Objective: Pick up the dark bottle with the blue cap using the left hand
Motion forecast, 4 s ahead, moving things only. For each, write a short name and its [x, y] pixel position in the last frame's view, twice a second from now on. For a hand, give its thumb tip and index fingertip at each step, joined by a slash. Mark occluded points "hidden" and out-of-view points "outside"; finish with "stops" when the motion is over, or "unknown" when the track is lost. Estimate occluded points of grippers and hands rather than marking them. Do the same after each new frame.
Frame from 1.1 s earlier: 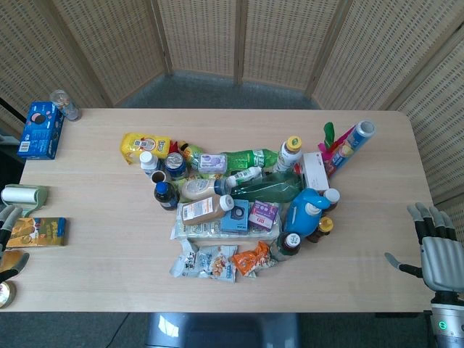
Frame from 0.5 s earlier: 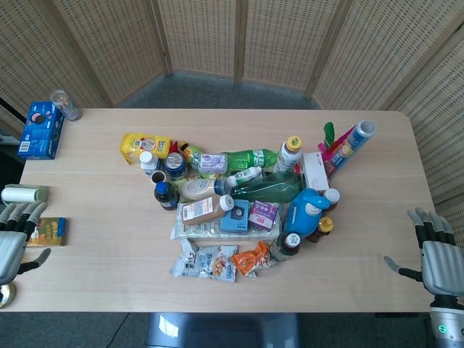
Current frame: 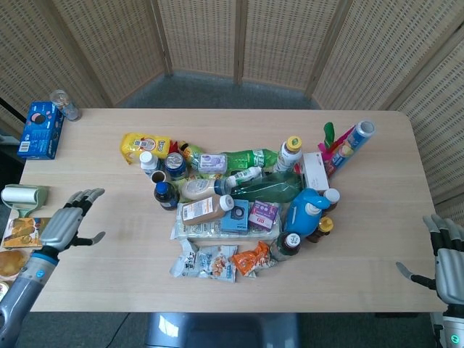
dark bottle with blue cap: [167, 196] [167, 196] [167, 196] [167, 196] [167, 199] [148, 189] [119, 175] [94, 171] [93, 172]
small white cylinder: [163, 182] [163, 182] [163, 182] [162, 178] [161, 177] [156, 185] stops
left robot hand: [104, 233]/[104, 191] [148, 219]/[147, 178] [165, 217]/[164, 177] [167, 210]/[165, 175] [166, 204]/[167, 183] [145, 194]/[147, 173] [113, 183]/[114, 159] [86, 182]/[86, 155] [85, 184]/[84, 156]
right robot hand: [397, 262]/[425, 216] [408, 268]/[441, 222] [415, 270]/[449, 224] [415, 269]/[449, 224] [419, 273]/[456, 228] [417, 271]/[453, 226] [413, 270]/[446, 224] [407, 268]/[439, 222] [405, 268]/[436, 222]

